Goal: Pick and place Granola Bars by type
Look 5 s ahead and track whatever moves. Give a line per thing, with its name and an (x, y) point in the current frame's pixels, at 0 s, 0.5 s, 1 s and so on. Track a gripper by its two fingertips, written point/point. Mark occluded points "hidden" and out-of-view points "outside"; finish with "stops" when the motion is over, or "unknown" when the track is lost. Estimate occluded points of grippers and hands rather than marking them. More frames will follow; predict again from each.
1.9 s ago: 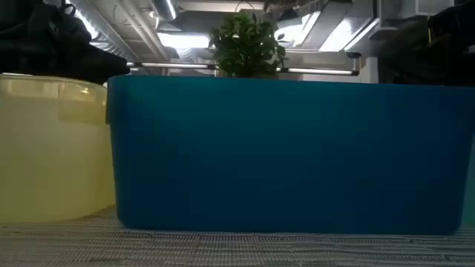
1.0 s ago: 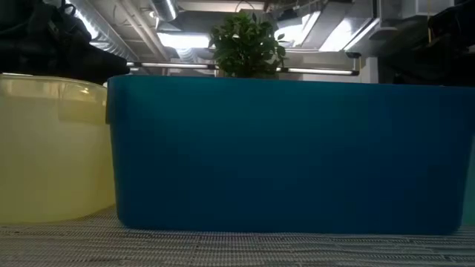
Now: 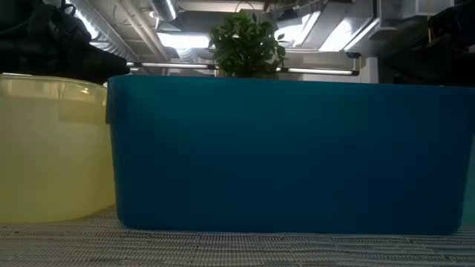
robot's left gripper: (130, 69)/(127, 63) (130, 69)/(127, 63) (130, 69)/(127, 63) (130, 69)/(127, 63) (130, 69)/(127, 63) (130, 69)/(127, 63) (130, 69)/(127, 63) (130, 69)/(127, 63) (132, 50)/(129, 45) (132, 41)/(131, 34) (126, 26)/(125, 18)
robot's right gripper: (381, 52)/(379, 53) (381, 52)/(379, 53) (381, 52)/(379, 53) (381, 52)/(379, 53) (381, 52)/(379, 53) (381, 52)/(379, 53) (381, 52)/(379, 53) (381, 52)/(379, 53) (381, 52)/(379, 53) (376, 27)/(374, 30) (378, 10)/(376, 13)

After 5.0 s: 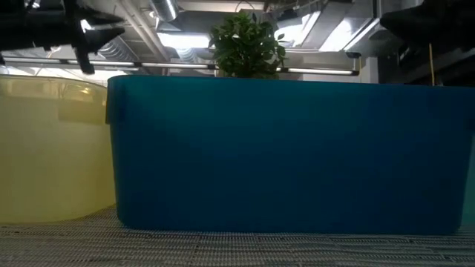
robot's left gripper: (126, 26)/(125, 18) outside (143, 64)/(142, 56) (143, 115)/(136, 108) (135, 151)/(129, 152) (121, 166)/(114, 168) (119, 166)/(115, 169) (154, 139)/(154, 139) (197, 46)/(197, 45) outside outside
robot's right gripper: (378, 10)/(376, 13) outside outside/(353, 2) outside/(353, 3) outside/(356, 9) stops

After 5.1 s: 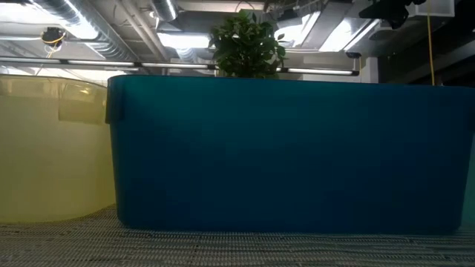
gold-wrapped granola bar: hidden (134, 12) (105, 70) hidden hidden hidden hidden hidden hidden hidden hidden
robot's left gripper: outside (98, 8)/(97, 3) (60, 92)/(58, 91) (52, 140)/(50, 139) (43, 147)/(38, 145) (63, 125)/(53, 119) (150, 65)/(151, 58) (182, 65)/(190, 58) (206, 95)/(215, 89) (203, 135)/(217, 133) (202, 154)/(215, 155)

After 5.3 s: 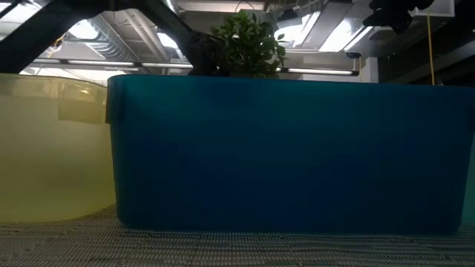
red and silver granola bar: hidden hidden hidden (183, 70) (190, 13) hidden hidden hidden hidden hidden hidden
robot's left gripper: (200, 163)/(212, 166) (198, 167)/(203, 168) (180, 133)/(181, 133) (196, 61)/(197, 61) (206, 8)/(207, 7) outside outside outside outside outside outside
robot's right gripper: outside/(360, 17) outside/(360, 17) (366, 0)/(359, 17) (365, 2)/(359, 18) (357, 5)/(352, 20) outside/(322, 7) outside outside outside outside outside

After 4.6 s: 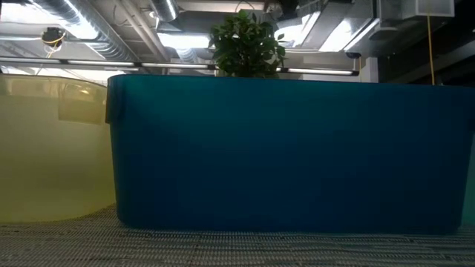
red and silver granola bar: hidden hidden hidden (269, 3) (285, 3) (294, 13) (287, 47) (263, 73) hidden hidden hidden
robot's right gripper: outside outside outside outside outside (315, 9)/(313, 14) (306, 63)/(303, 67) (284, 98)/(283, 102) (297, 126)/(295, 129) (296, 121)/(293, 132) (264, 80)/(262, 89)

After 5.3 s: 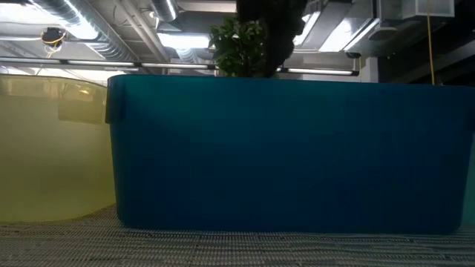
robot's right gripper: (266, 64)/(266, 72) (280, 85)/(283, 89) (280, 98)/(286, 102) (289, 133)/(300, 137) (287, 151)/(296, 154) (287, 156)/(293, 158) (292, 156)/(292, 156) (290, 113)/(290, 113) (299, 39)/(299, 39) outside outside

